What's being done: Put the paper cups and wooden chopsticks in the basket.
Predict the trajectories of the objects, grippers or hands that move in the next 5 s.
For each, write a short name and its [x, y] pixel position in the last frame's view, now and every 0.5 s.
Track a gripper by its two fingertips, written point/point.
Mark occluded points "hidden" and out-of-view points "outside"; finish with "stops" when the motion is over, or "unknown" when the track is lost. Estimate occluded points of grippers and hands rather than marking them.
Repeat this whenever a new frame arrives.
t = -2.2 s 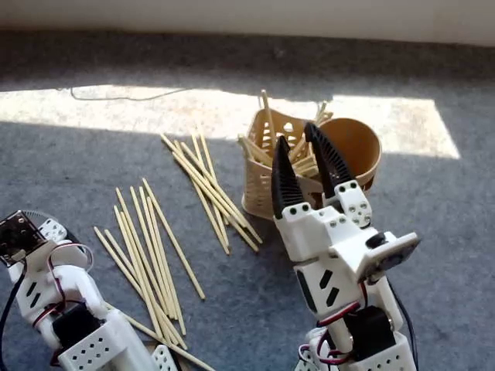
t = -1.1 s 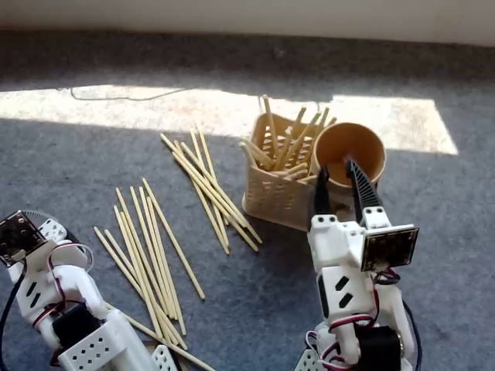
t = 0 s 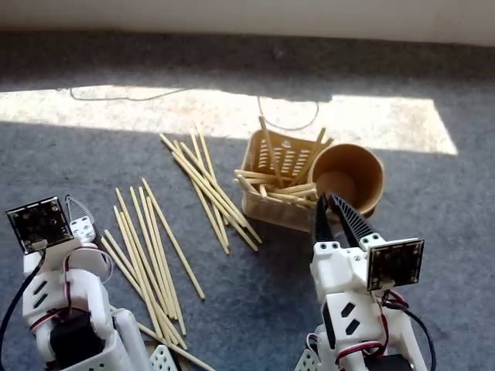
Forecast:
beige plastic basket: [307, 184] [308, 182] [315, 178] [316, 193] [316, 193] [316, 193] [316, 193] [316, 193] [315, 192] [323, 186] [341, 173]
brown paper cup: [345, 181] [346, 178] [357, 166] [357, 165] [357, 165] [357, 165] [357, 165] [357, 165] [355, 164] [363, 157] [383, 148]
left gripper: [54, 202]/[67, 196] [65, 199]/[80, 193] [68, 202]/[94, 196] [68, 203]/[98, 197] [72, 206]/[101, 201] [84, 216]/[111, 211] [94, 224]/[120, 219] stops
right gripper: [323, 195]/[332, 195] [323, 189]/[332, 189] [343, 173]/[367, 170] [355, 178]/[387, 175] [370, 181]/[412, 180] [407, 186]/[464, 197] [411, 172]/[464, 182] [389, 165]/[433, 172] [373, 170]/[410, 175] [387, 167]/[420, 176] [404, 162]/[435, 174]

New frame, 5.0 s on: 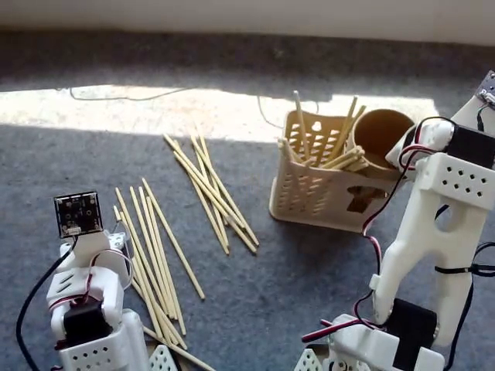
left gripper: [94, 224]/[121, 220] [94, 224]/[121, 220] [94, 224]/[121, 220] [94, 224]/[121, 220] [94, 224]/[121, 220] [94, 224]/[121, 220] [93, 223]/[120, 218] [88, 217]/[115, 212] [83, 211]/[111, 205] [79, 209]/[108, 204] [83, 213]/[111, 208]
right gripper: [404, 162]/[435, 174] [405, 152]/[435, 163] [408, 155]/[430, 163] [404, 193]/[414, 196] [384, 214]/[389, 214] [344, 224]/[350, 224] [331, 227]/[336, 226] [325, 238]/[330, 238] [319, 250]/[324, 249] [316, 254]/[322, 254] [316, 254]/[322, 254]

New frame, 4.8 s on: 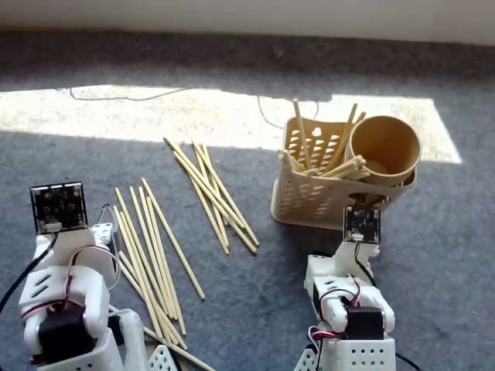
left gripper: [78, 210]/[107, 206] [90, 217]/[116, 213] [102, 223]/[126, 220] [110, 227]/[132, 224] [112, 230]/[134, 227] [113, 230]/[135, 227] [115, 230]/[135, 228] [117, 228]/[134, 226] [112, 216]/[133, 213] [109, 208]/[131, 205] [110, 213]/[131, 210]

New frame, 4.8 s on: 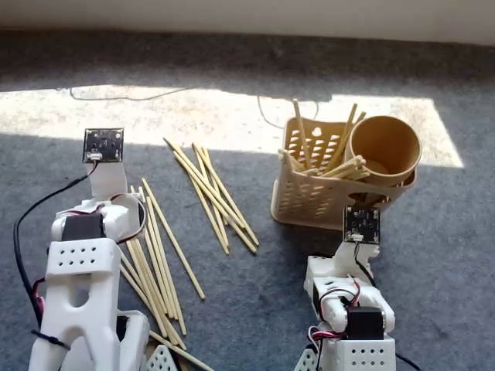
wooden chopstick: [142, 252] [142, 252] [143, 252] [144, 252] [138, 262] [139, 229] [141, 186] [173, 151] [224, 122] [275, 93] [302, 124]
wooden chopstick: [140, 271] [140, 271] [140, 271] [140, 271] [75, 295] [59, 301] stops
left gripper: [110, 212]/[131, 209] [110, 214]/[131, 211] [111, 215]/[129, 212] [112, 210]/[127, 207] [121, 206]/[128, 205] [127, 182]/[133, 181] [132, 154]/[139, 152] [163, 119]/[171, 118] [213, 81]/[222, 80] [262, 42]/[274, 42] [283, 53]/[300, 54]

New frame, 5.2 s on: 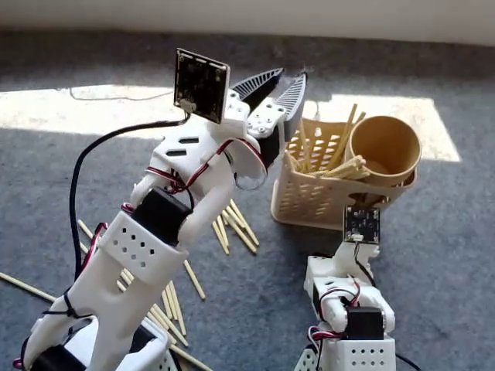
wooden chopstick: [306, 153] [313, 154] [319, 154] stops
left gripper: [283, 70]/[304, 73] [216, 98]/[238, 100] [149, 127]/[171, 127] [127, 181]/[148, 181] [130, 219]/[149, 218] [134, 228]/[152, 227] [137, 230]/[154, 229] [140, 228]/[154, 228] stops

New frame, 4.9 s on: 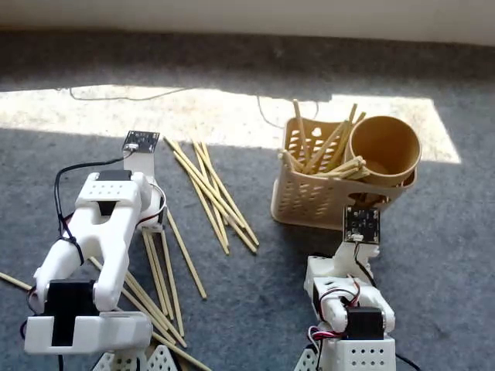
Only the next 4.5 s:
wooden chopstick: [149, 250] [149, 250] [149, 250] [148, 250] [145, 234] [141, 194] [154, 155] [190, 119] [235, 85] [282, 88]
wooden chopstick: [155, 253] [155, 253] [155, 253] [153, 252] [150, 235] [145, 194] [210, 148] [272, 124] stops
left gripper: [142, 224]/[155, 223] [134, 227]/[151, 226] [136, 230]/[154, 228] [142, 228]/[154, 227] [144, 212]/[152, 212] [140, 177]/[147, 177] [151, 145]/[159, 145] [185, 109]/[194, 110] [230, 75]/[241, 77] [275, 75]/[286, 77]

